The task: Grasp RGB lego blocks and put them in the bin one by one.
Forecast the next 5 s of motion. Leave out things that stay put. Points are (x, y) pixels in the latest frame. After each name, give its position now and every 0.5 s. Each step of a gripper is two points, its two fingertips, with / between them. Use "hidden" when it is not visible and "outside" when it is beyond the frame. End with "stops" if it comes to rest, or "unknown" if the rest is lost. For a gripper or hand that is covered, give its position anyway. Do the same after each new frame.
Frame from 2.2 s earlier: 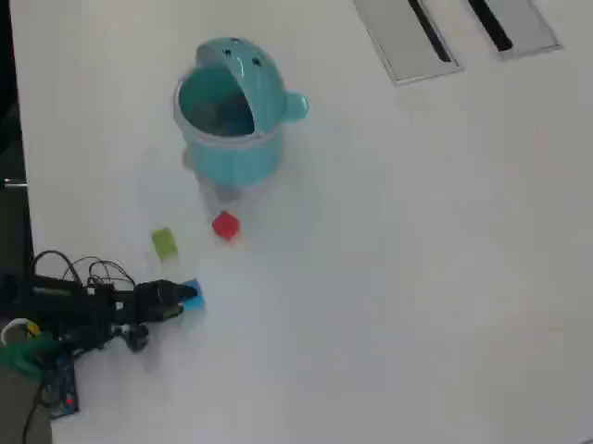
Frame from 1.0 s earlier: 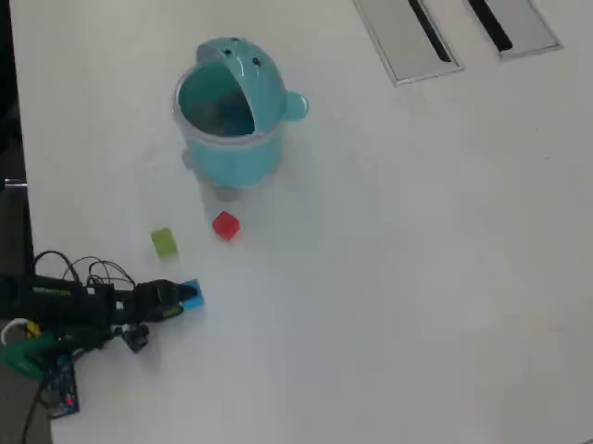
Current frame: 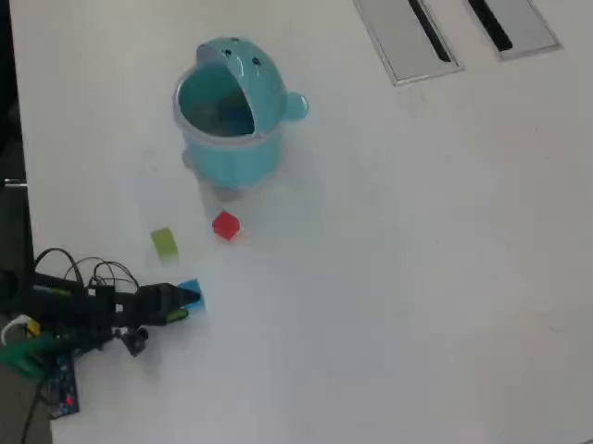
gripper: (200, 299)/(189, 310) (203, 287)/(199, 300) (193, 257)/(198, 276) (175, 227)/(187, 246) (165, 209)/(181, 228) (158, 174)/(177, 189) (185, 192)/(201, 203) (218, 202)/(232, 214) (227, 212)/(241, 225) (223, 213)/(238, 226) (222, 216)/(235, 227)

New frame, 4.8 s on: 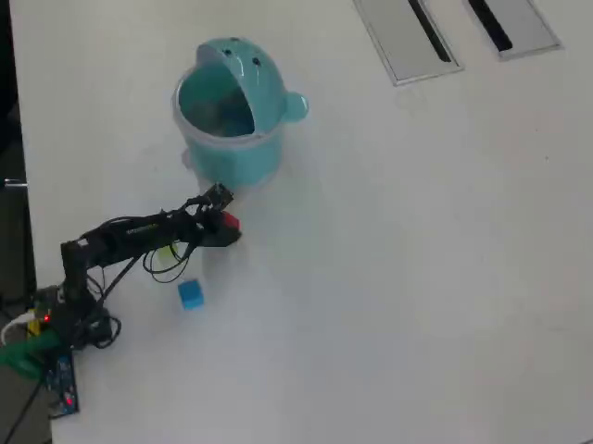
red block: (227, 225) (227, 223) (228, 221) (217, 177) (206, 134) (194, 98) (210, 111) (248, 124) stops
gripper: (222, 216)/(236, 229) (229, 216)/(239, 224) (229, 213)/(239, 220) (223, 161)/(233, 171) (205, 124)/(217, 135) (187, 83)/(201, 92) (198, 95)/(211, 103) (196, 95)/(211, 101) (171, 121)/(190, 129) (154, 183)/(173, 190) (159, 204)/(177, 212)

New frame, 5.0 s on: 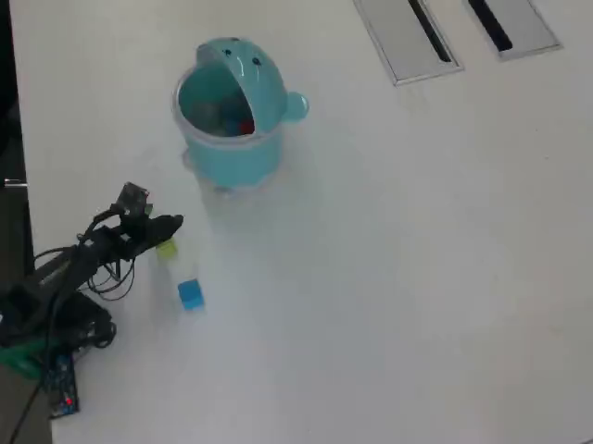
green block: (164, 242) (164, 242) (164, 242) (164, 242) (162, 239) (157, 228) (160, 181) (163, 135) (186, 103) (221, 122) hidden
gripper: (159, 204)/(177, 212) (149, 217)/(168, 226) (154, 229)/(173, 236) (158, 230)/(177, 237) (156, 230)/(174, 236) (149, 227)/(167, 233) (156, 195)/(173, 203) (157, 117)/(176, 130) (177, 92)/(196, 105) (208, 89)/(226, 101) (214, 100)/(232, 111)

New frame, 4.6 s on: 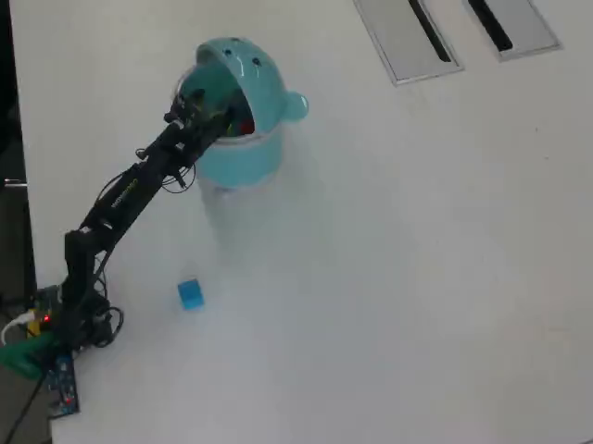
blue block: (191, 294) (191, 294) (191, 294) (191, 294) (191, 294) (191, 295) (194, 297) (194, 285) (191, 231) (187, 166) hidden
gripper: (210, 89)/(229, 101) (216, 106)/(234, 118) (236, 161)/(250, 178) (225, 224)/(235, 242) (205, 264)/(214, 281) (193, 279)/(203, 295) (196, 287)/(205, 303) (205, 277)/(211, 288) (204, 235)/(210, 246) (191, 147)/(202, 159) (189, 72)/(204, 81)

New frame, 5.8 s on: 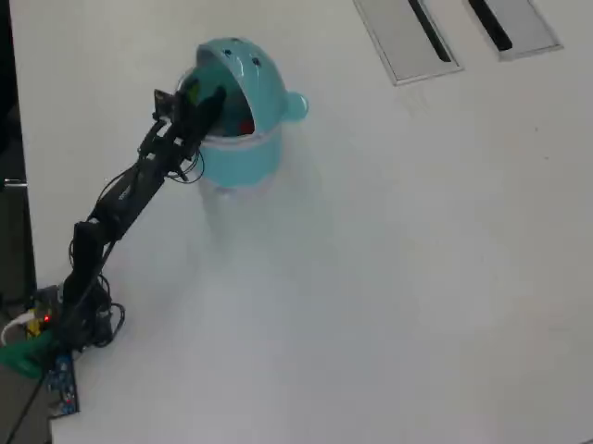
gripper: (204, 77)/(219, 82) (189, 87)/(204, 93) (187, 107)/(204, 120) (195, 144)/(209, 162) (198, 191)/(207, 208) (207, 241)/(211, 257) (197, 260)/(200, 272) (201, 277)/(200, 287) (202, 285)/(196, 295) (196, 291)/(185, 304) (195, 291)/(184, 304)

